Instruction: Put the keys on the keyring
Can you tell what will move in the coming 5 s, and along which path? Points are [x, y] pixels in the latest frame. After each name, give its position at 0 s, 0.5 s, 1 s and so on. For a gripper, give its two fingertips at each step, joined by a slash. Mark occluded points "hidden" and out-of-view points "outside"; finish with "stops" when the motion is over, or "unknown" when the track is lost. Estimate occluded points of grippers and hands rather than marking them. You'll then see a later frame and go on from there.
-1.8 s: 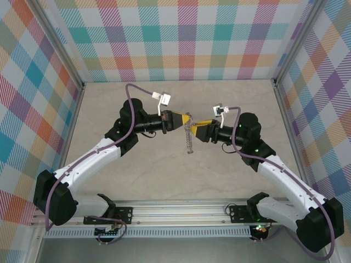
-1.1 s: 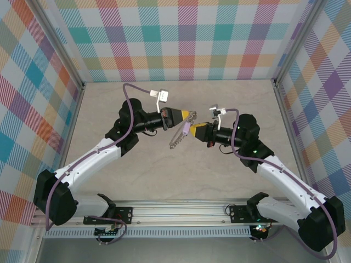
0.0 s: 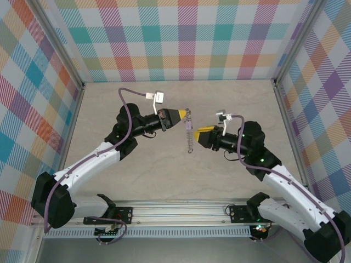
large metal keyring plate with small rings: [189, 131] [191, 133] [186, 133] [185, 133] [188, 135] [187, 135] [193, 132] [187, 139] [191, 137] stops
key with purple tag: [189, 125] [188, 126] [188, 125] [184, 125] [189, 127] [186, 127] [193, 127] [189, 130] [191, 132] stops
robot's left gripper: [185, 112]/[185, 112] [185, 115]/[185, 115] [185, 115]/[185, 115] [185, 114]/[185, 114] [186, 115]/[186, 115] [186, 115]/[186, 115] [181, 112]/[185, 116] [186, 120]/[188, 122] [187, 121]/[189, 123] [189, 120]/[190, 122] [190, 120]/[191, 121]
robot's right gripper: [195, 133]/[198, 130] [196, 124]/[203, 122] [194, 117]/[199, 117] [190, 116]/[194, 116] [189, 114]/[190, 114] [189, 114]/[189, 114] [193, 115]/[193, 115] [191, 120]/[191, 119] stops

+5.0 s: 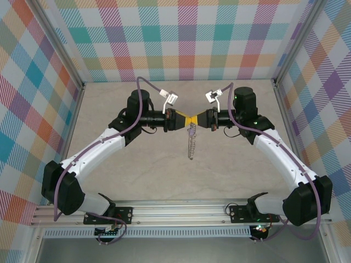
large metal keyring plate with small rings: [191, 139] [188, 140] [188, 138] [189, 137] [188, 136] [187, 136] [190, 135] [187, 133] [186, 138] stops
key with purple tag: [191, 132] [190, 133] [187, 132] [185, 131] [187, 130] [189, 130] [190, 130] [189, 129] [193, 128] [193, 128] [191, 122]
robot's right gripper: [191, 120]/[191, 119] [191, 120]/[191, 119] [191, 118]/[192, 118] [203, 120]/[208, 117] [202, 132]/[207, 128] [188, 135]/[193, 130] [188, 134]/[189, 133] [187, 133]/[187, 133] [192, 133]/[192, 133] [193, 132]/[193, 131] [191, 126]/[192, 126]

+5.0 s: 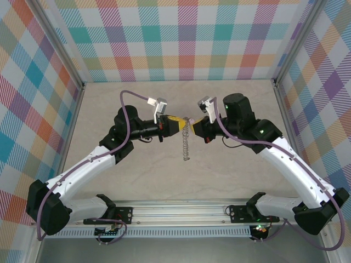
large metal keyring plate with small rings: [186, 139] [188, 140] [187, 140] [185, 140] [185, 140] [186, 140] [185, 138] [187, 130] [188, 119] [188, 108] [192, 117]
key with purple tag: [191, 122] [190, 121] [191, 123] [191, 125] [190, 125] [189, 122] [189, 118] [189, 113] hidden hidden hidden
robot's left gripper: [185, 123]/[185, 123] [185, 123]/[185, 123] [184, 123]/[184, 123] [184, 123]/[184, 123] [184, 123]/[184, 123] [184, 123]/[184, 123] [183, 122]/[185, 125] [160, 113]/[170, 117] [151, 115]/[164, 117] [153, 117]/[166, 118] [154, 118]/[167, 119]
robot's right gripper: [191, 126]/[192, 126] [190, 126]/[190, 126] [192, 129]/[192, 129] [191, 132]/[192, 132] [191, 129]/[191, 129] [190, 127]/[190, 127] [189, 124]/[189, 123] [191, 119]/[192, 118] [180, 105]/[180, 105] [201, 112]/[202, 112] [206, 130]/[206, 130]

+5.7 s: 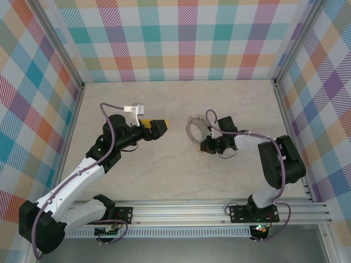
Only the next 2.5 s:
robot's left gripper: [154, 121]/[167, 121] [152, 123]/[165, 124] [119, 128]/[139, 127] [101, 135]/[120, 131] [114, 133]/[132, 132] [114, 129]/[132, 128]
robot's right gripper: [200, 149]/[200, 150] [196, 144]/[209, 145] [236, 125]/[257, 129] [239, 127]/[259, 130] [232, 127]/[251, 127] [233, 125]/[251, 125]

